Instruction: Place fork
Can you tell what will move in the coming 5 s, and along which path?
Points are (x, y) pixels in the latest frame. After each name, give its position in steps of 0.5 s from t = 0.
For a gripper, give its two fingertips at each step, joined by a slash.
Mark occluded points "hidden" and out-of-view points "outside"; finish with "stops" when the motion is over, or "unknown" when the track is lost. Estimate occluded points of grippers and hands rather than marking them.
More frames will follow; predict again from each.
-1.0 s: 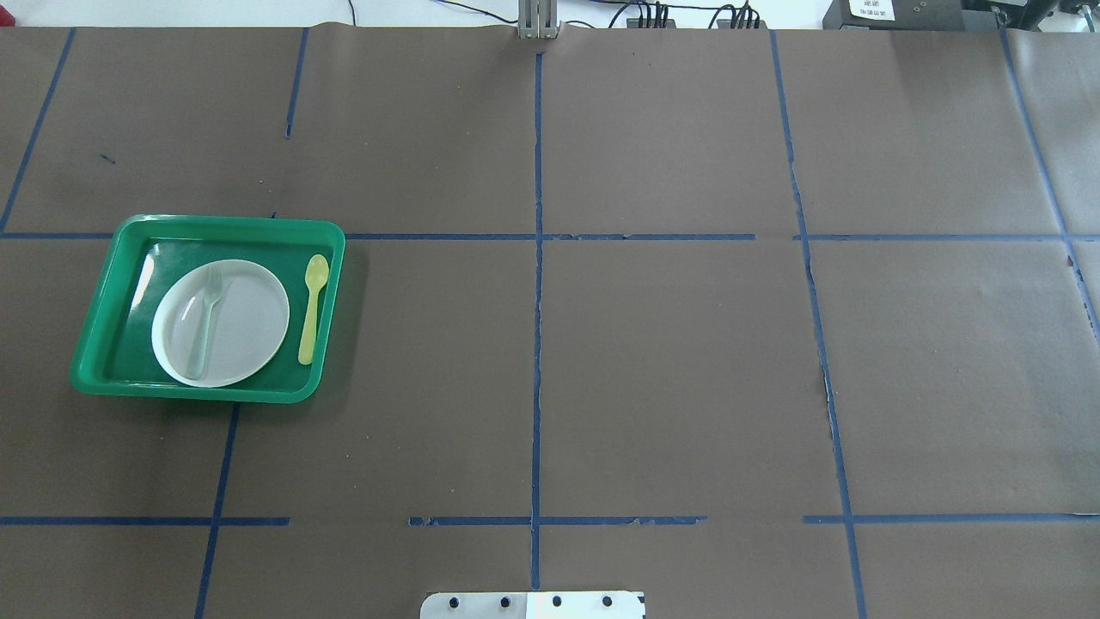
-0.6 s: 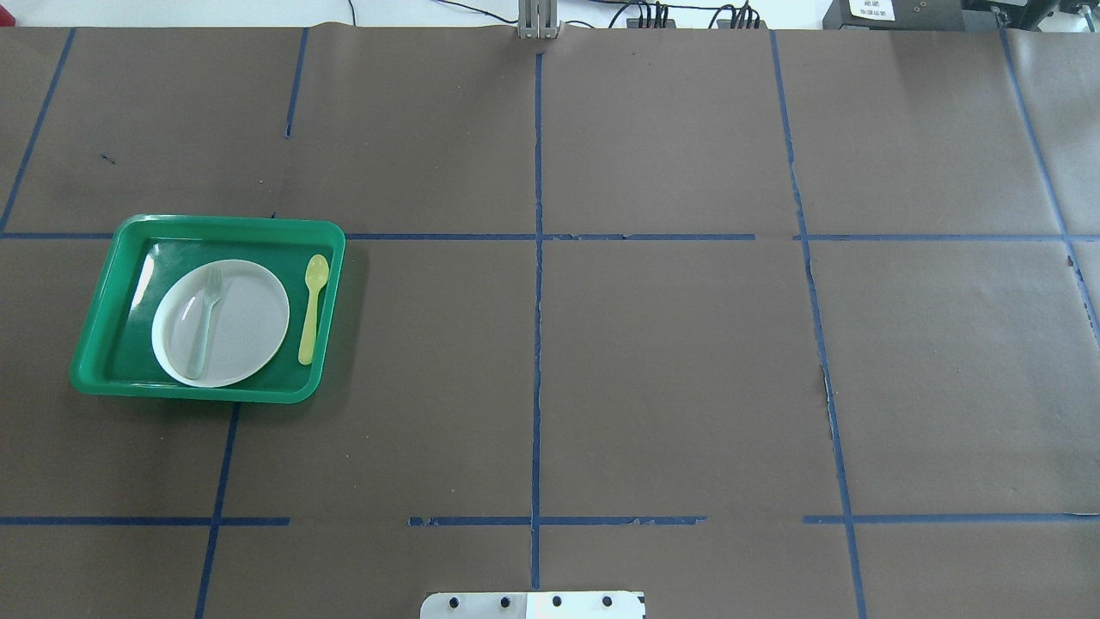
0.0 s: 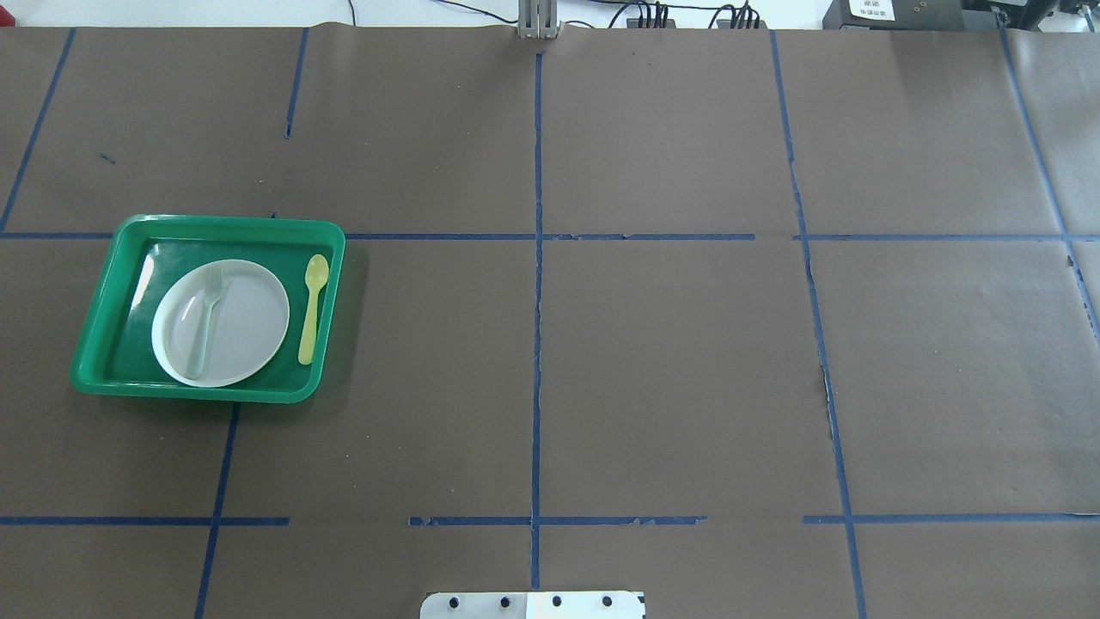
pale green plastic fork: (206, 323) (206, 323) (206, 323) (206, 323) (206, 323) (206, 323) (206, 323) (206, 323) (202, 323) (202, 321) (181, 316)
robot's left gripper: outside outside/(37, 211) (107, 252)/(172, 255) (153, 278)/(216, 284) (159, 278)/(222, 282) (177, 293)/(238, 294) (180, 307)/(241, 308) (182, 311)/(237, 312) (191, 316)/(221, 316) (204, 313)/(213, 313) (184, 312)/(194, 312)

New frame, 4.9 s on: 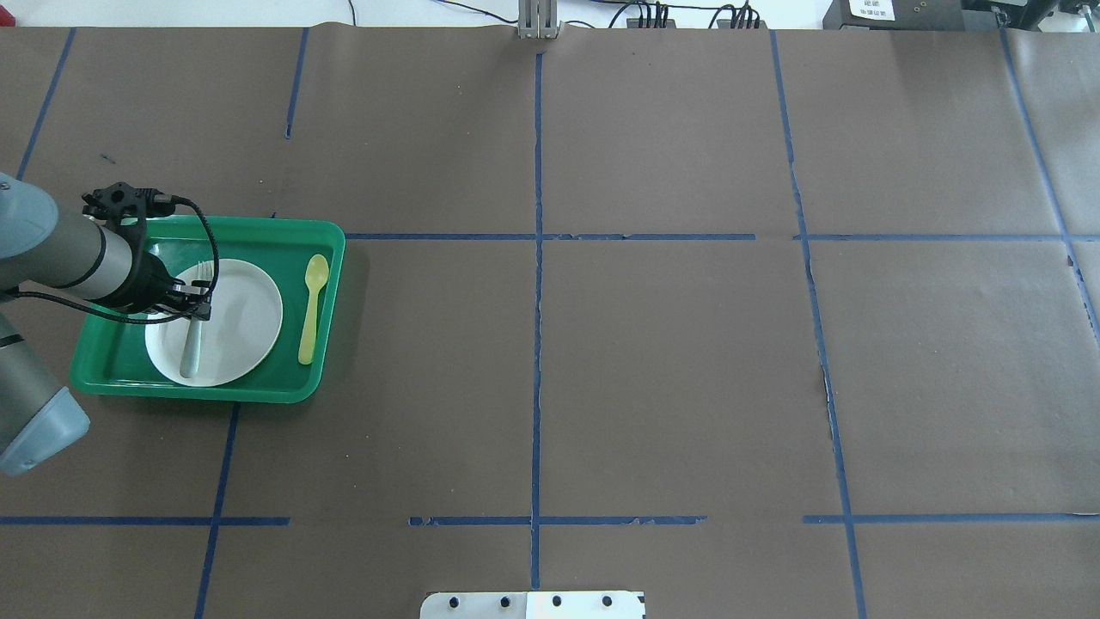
pale green plastic fork: (194, 318) (136, 307) stops
robot's left gripper: (196, 311)/(205, 311) (136, 298)/(146, 299) (116, 296)/(126, 298) (118, 296)/(127, 297) (114, 296)/(135, 298) (73, 266)/(135, 272) outside/(49, 209) outside outside outside outside

